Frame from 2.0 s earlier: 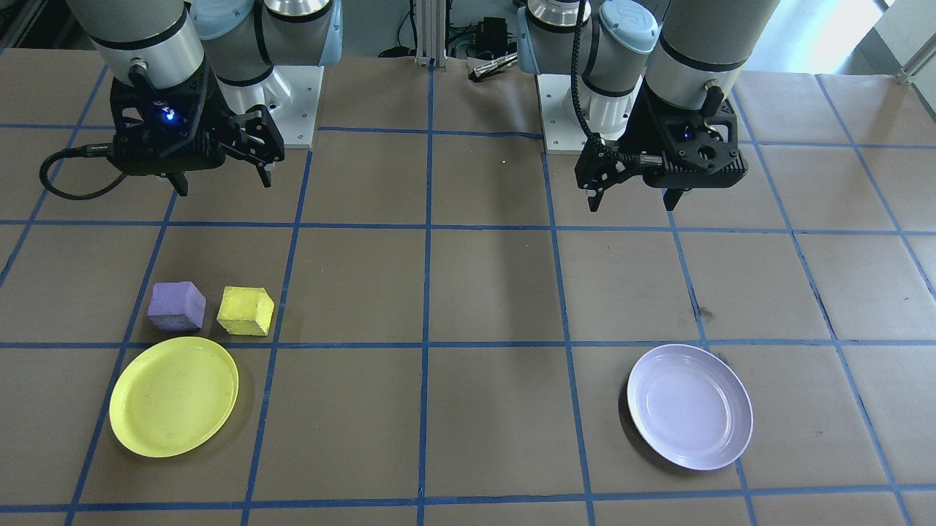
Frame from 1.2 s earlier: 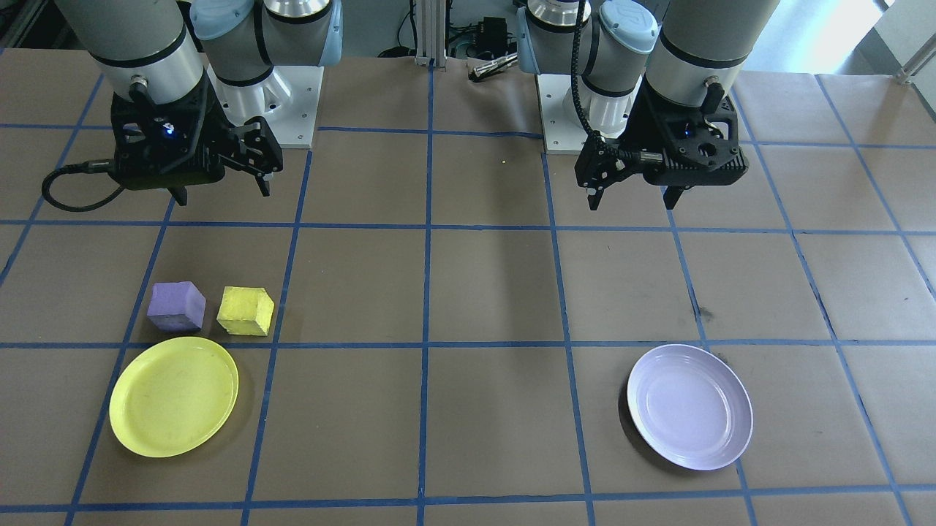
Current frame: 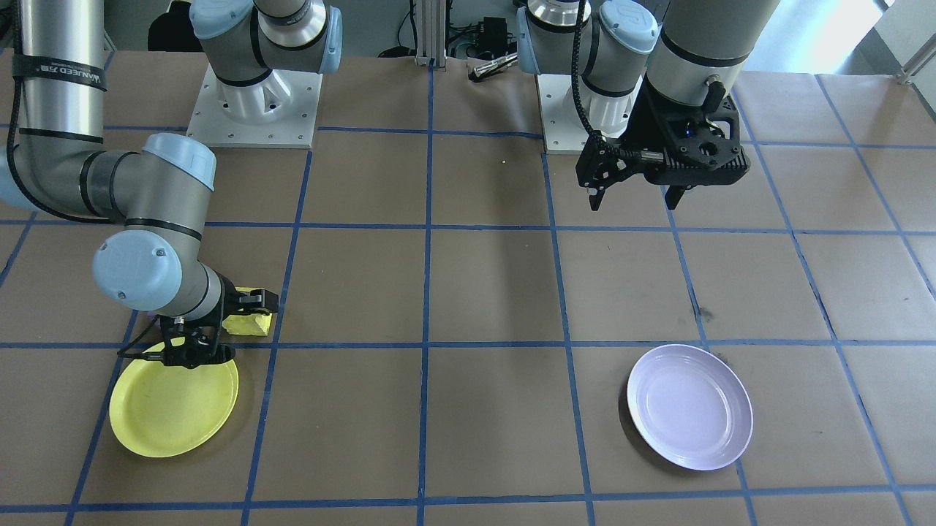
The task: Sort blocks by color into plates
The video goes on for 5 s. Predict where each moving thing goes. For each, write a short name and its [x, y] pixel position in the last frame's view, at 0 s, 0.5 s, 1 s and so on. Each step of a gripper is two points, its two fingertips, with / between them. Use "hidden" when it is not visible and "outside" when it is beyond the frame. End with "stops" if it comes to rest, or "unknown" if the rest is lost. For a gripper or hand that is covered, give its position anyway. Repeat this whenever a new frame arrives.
yellow block: [246, 311] [242, 315] [237, 320] [197, 352] [183, 376] [174, 393] stops
purple block: hidden hidden hidden [177, 305] [177, 305] [177, 305] [177, 305] [177, 305] [184, 305] [242, 299] [299, 293]
left gripper: [214, 316]/[272, 311] [214, 319]/[266, 315] [212, 322]/[259, 319] [169, 352]/[225, 349] [154, 376]/[210, 371] [142, 377]/[199, 372] [138, 332]/[195, 329] [143, 318]/[200, 315] [157, 309]/[212, 306] [216, 302]/[268, 299] [276, 296]/[323, 292]

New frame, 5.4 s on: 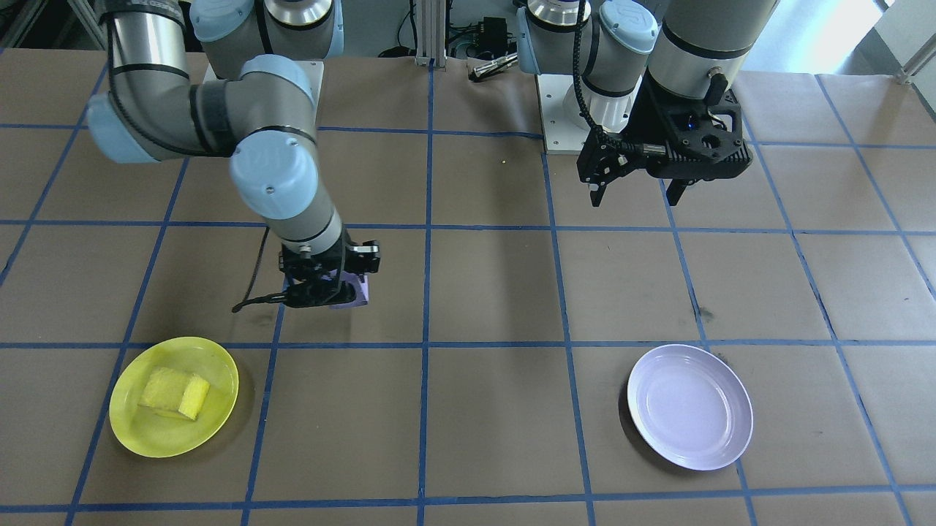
purple block: [347, 288] [425, 289] [481, 289] stops
left gripper: [325, 291]/[369, 286] [405, 292]/[446, 286] [444, 291]/[488, 286] [376, 288]/[437, 283] [309, 284]/[386, 280] [264, 241]/[345, 241] [225, 190]/[306, 194] [210, 167]/[292, 173] [211, 163]/[292, 169] [211, 158]/[292, 165] [211, 154]/[291, 161]
right gripper: [595, 206]/[673, 205] [595, 209]/[672, 208] [593, 212]/[668, 211] [583, 213]/[658, 212] [574, 215]/[648, 213] [534, 234]/[605, 235] [489, 257]/[555, 261] [463, 280]/[523, 282] [456, 294]/[509, 293] stops

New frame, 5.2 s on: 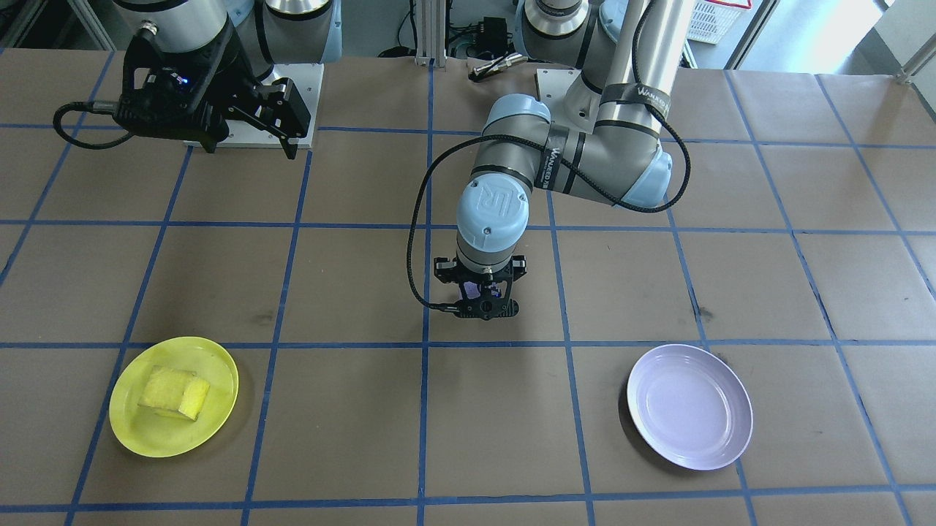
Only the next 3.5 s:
purple block: [483, 291] [563, 321] [644, 352] [721, 382] [714, 400] [711, 408] stops
right gripper: [462, 297]/[503, 295] [543, 323]/[585, 327] [624, 349]/[668, 359] [700, 375]/[746, 389] [688, 386]/[743, 404] [657, 350]/[720, 366] [613, 278]/[681, 289] [568, 206]/[643, 212]

